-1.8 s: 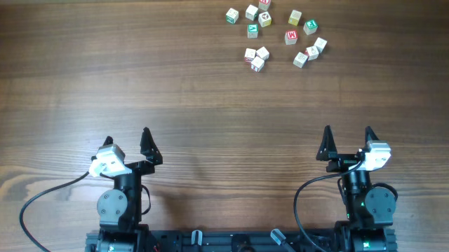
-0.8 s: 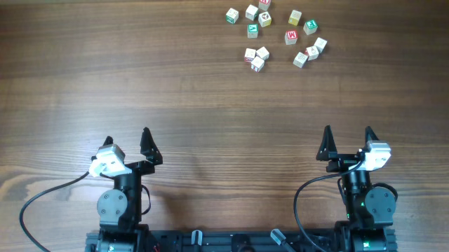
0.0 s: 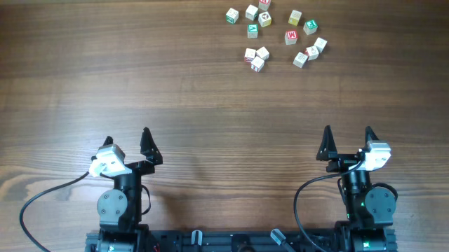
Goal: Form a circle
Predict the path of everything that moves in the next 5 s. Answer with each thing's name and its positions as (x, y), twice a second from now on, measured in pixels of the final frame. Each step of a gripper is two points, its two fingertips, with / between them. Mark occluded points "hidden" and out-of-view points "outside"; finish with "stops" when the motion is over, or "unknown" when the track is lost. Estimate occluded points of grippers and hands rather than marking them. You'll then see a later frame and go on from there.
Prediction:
robot's left gripper: (109, 136)/(145, 128) (109, 136)/(145, 128) (109, 136)/(145, 128) (109, 136)/(145, 128) (109, 136)/(145, 127) (115, 129)/(152, 126) (111, 126)/(150, 124) (124, 105)/(163, 105) (136, 95)/(174, 96) (147, 35)/(183, 30) (205, 21)/(235, 19)

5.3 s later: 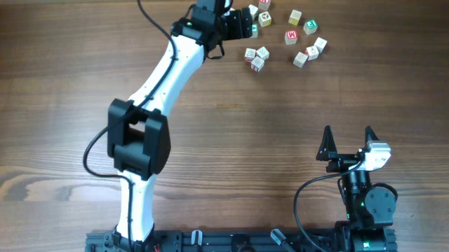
green N letter block: (250, 55) (250, 55) (250, 55) (251, 55) (251, 54) (248, 54) (244, 43) (227, 67) (229, 90) (219, 97) (206, 98)
robot's left gripper: (223, 26)/(251, 22) (229, 42)/(251, 20) (243, 62)/(254, 34) (246, 62)/(252, 46) (247, 60)/(251, 51) (243, 57)/(246, 49) (239, 46)/(244, 37) (222, 67)/(229, 62) (225, 88)/(234, 87) (223, 91)/(234, 92) (205, 88)/(236, 87)

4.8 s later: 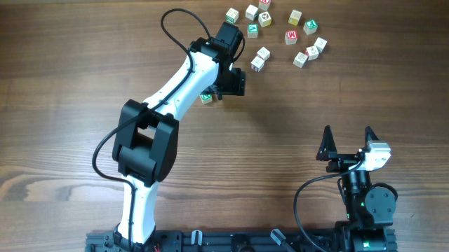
green N letter block: (206, 98) hidden hidden hidden hidden hidden hidden hidden hidden (222, 97) (222, 97)
robot's left gripper: (215, 89)/(240, 91) (191, 94)/(220, 85) (203, 101)/(209, 99) (219, 104)/(226, 103) (220, 98)/(229, 98) (220, 98)/(230, 98) (221, 98)/(230, 98) (220, 101)/(229, 101) (217, 101)/(232, 101) (212, 85)/(234, 86) (124, 95)/(165, 89)

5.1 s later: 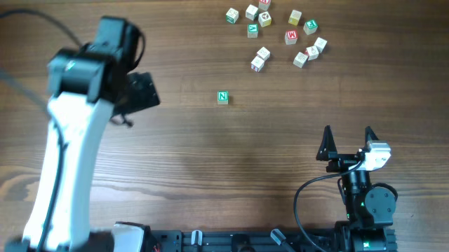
robot's left gripper: (104, 106)/(147, 94) (79, 166)/(125, 145) stops
robot's right gripper: (328, 127)/(366, 127) (327, 124)/(361, 123) (324, 114)/(345, 114) (310, 41)/(340, 53) (308, 19)/(330, 42) (306, 40)/(321, 64) (307, 43)/(319, 63) (306, 49)/(313, 59) (315, 34)/(323, 41) (305, 46)/(318, 56) (305, 49)/(313, 56)

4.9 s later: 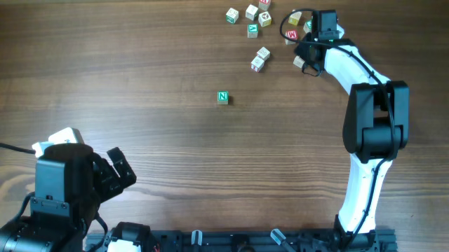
robot's right gripper: (303, 49)/(314, 57) (306, 50)/(314, 55) (294, 39)/(303, 42) (261, 84)/(270, 85) (240, 94)/(249, 95) (234, 99)/(243, 99) (235, 99)/(246, 98) (236, 100)/(250, 100) (235, 105)/(255, 105) (252, 46)/(282, 51) (269, 13)/(297, 22)

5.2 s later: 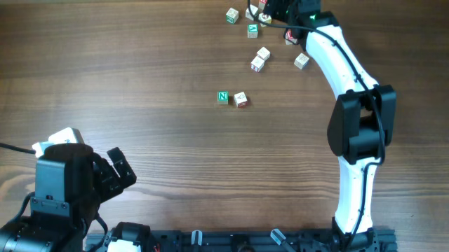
white block with yellow side: hidden (295, 17) hidden hidden hidden hidden hidden (294, 4) hidden hidden hidden
robot's right gripper: outside/(300, 7) (281, 6)/(304, 18) (282, 10)/(299, 21) (291, 19)/(298, 24) (290, 2)/(308, 11) (287, 6)/(305, 15) (291, 15)/(300, 17) (285, 6)/(308, 12) (270, 14)/(294, 17) (253, 13)/(274, 10) (247, 19)/(266, 15)

